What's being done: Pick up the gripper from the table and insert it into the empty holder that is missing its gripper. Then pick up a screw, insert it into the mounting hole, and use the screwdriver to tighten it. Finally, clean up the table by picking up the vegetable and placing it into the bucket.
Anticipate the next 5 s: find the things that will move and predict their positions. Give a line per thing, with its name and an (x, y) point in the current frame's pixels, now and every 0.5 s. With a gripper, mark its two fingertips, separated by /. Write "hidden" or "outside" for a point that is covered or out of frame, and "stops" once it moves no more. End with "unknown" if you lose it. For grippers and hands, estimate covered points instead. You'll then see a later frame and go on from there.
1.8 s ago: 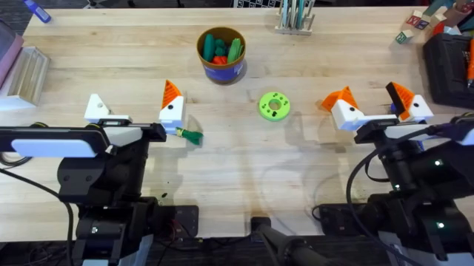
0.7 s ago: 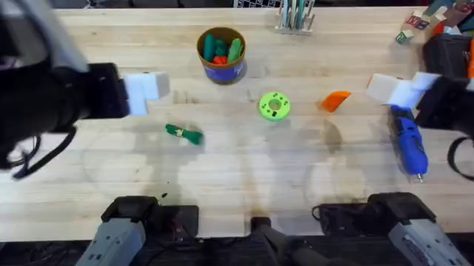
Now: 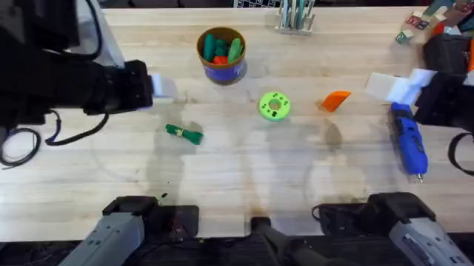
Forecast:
left gripper: (159, 87)/(176, 96) (131, 57)/(183, 69) (103, 26)/(189, 43) (102, 33)/(199, 53) (142, 81)/(217, 101) (165, 94)/(228, 116) (165, 94)/(228, 115) (164, 92)/(227, 114) (176, 95)/(236, 127) (191, 101)/(245, 144) (195, 103)/(247, 149)
right gripper: (368, 89)/(379, 75) (368, 89)/(379, 75) (368, 89)/(379, 75) (368, 89)/(379, 75) (368, 89)/(379, 75) (368, 89)/(379, 75) (368, 89)/(379, 75) (368, 88)/(379, 75) (368, 88)/(379, 75) (362, 91)/(372, 78) (347, 98)/(354, 85)

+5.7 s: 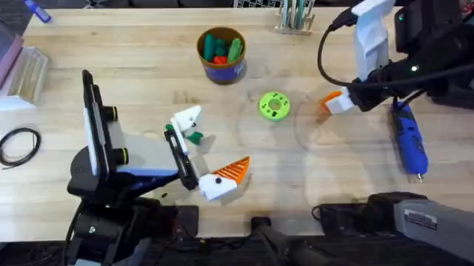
orange gripper finger: (333, 100) (327, 84) (320, 68) (233, 101) (222, 115) (216, 112) (200, 110) (188, 109) (193, 112) (206, 118) (206, 118)
left gripper: (200, 106)/(249, 156) (200, 106)/(249, 156) (200, 106)/(249, 156) (200, 106)/(249, 156) (200, 106)/(249, 156) (199, 105)/(248, 154) (190, 101)/(243, 144) (184, 98)/(240, 135) (200, 105)/(243, 141) (227, 117)/(249, 155) (227, 117)/(249, 156)
right gripper: (326, 109)/(330, 96) (324, 89)/(327, 79) (323, 69)/(324, 62) (240, 95)/(241, 103) (231, 104)/(233, 112) (224, 100)/(227, 108) (204, 101)/(207, 109) (189, 100)/(193, 109) (187, 101)/(199, 109) (201, 99)/(225, 107) (231, 95)/(252, 101)

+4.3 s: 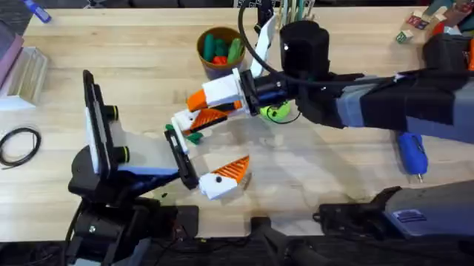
right gripper: (188, 103)/(213, 112) (219, 92)/(243, 100) (247, 105)/(263, 104) (270, 118)/(277, 110) (273, 113)/(277, 110) (272, 96)/(276, 93) (238, 96)/(242, 94) (200, 115)/(204, 113) (194, 119)/(197, 116) stops

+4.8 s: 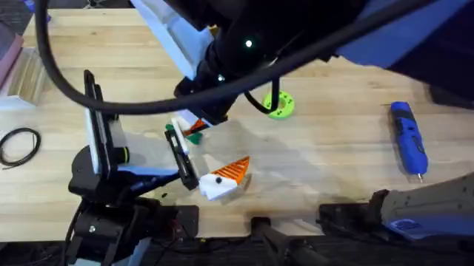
orange gripper finger: (206, 118) (206, 118) (206, 118) (206, 118) (206, 118) (206, 118) (209, 124) (217, 137) stops
small black screw: hidden hidden hidden hidden hidden hidden (194, 124) (200, 138) stops
left gripper: (227, 117)/(249, 156) (227, 117)/(249, 155) (227, 117)/(249, 155) (227, 117)/(248, 154) (227, 117)/(248, 154) (227, 117)/(248, 154) (230, 122)/(245, 149) (237, 134)/(238, 136) stops
right gripper: (190, 120)/(194, 117) (190, 120)/(194, 117) (190, 121)/(194, 117) (190, 123)/(196, 117) (229, 133)/(238, 113) (268, 144)/(281, 110) (289, 154)/(304, 111) (284, 163)/(297, 119) (334, 141)/(352, 114) (383, 119)/(407, 108) (384, 123)/(421, 119)

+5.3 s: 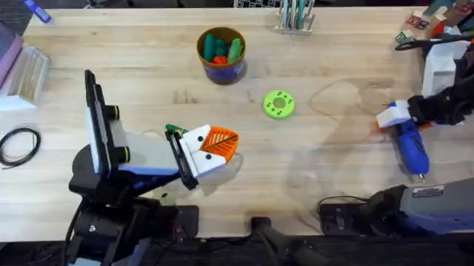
blue electric screwdriver: (409, 140) (408, 140) (413, 101) (373, 51) (311, 47) (247, 55) (191, 64) (190, 64) (190, 66) (190, 66) (197, 28)
right gripper: (378, 129)/(422, 128) (389, 126)/(418, 127) (399, 88)/(424, 88) (369, 30)/(394, 22) (303, 29)/(326, 15) (231, 43)/(250, 24) (168, 58)/(184, 36) (167, 58)/(183, 36) (167, 63)/(183, 40) (167, 63)/(183, 40) (175, 6)/(196, 0)

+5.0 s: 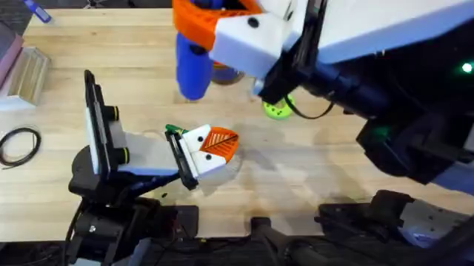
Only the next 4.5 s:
orange gripper finger: (217, 137) (217, 137) (217, 137) (216, 137) (207, 120) (164, 106) hidden (167, 141) (172, 141) (179, 123)
small black screw: (200, 138) (200, 138) (200, 138) (200, 137) (191, 121) (147, 106) hidden hidden hidden hidden
blue electric screwdriver: (197, 28) hidden hidden hidden (314, 69) stops
green toy asparagus bundle: (184, 134) (184, 134) (184, 134) (184, 134) (184, 134) (184, 134) (184, 134) (184, 134) (184, 131) (184, 122)
left gripper: (237, 134)/(238, 136) (237, 134)/(238, 136) (237, 134)/(238, 136) (237, 134)/(239, 137) (229, 117)/(245, 145) (186, 95)/(222, 111) (178, 100)/(206, 108) (176, 143)/(206, 118) (178, 144)/(201, 123) (184, 126)/(192, 123)
right gripper: (175, 6)/(196, 0) (228, 40)/(241, 28) (282, 74)/(285, 55) (299, 97)/(305, 59) (293, 91)/(318, 48) (283, 85)/(318, 44) stops

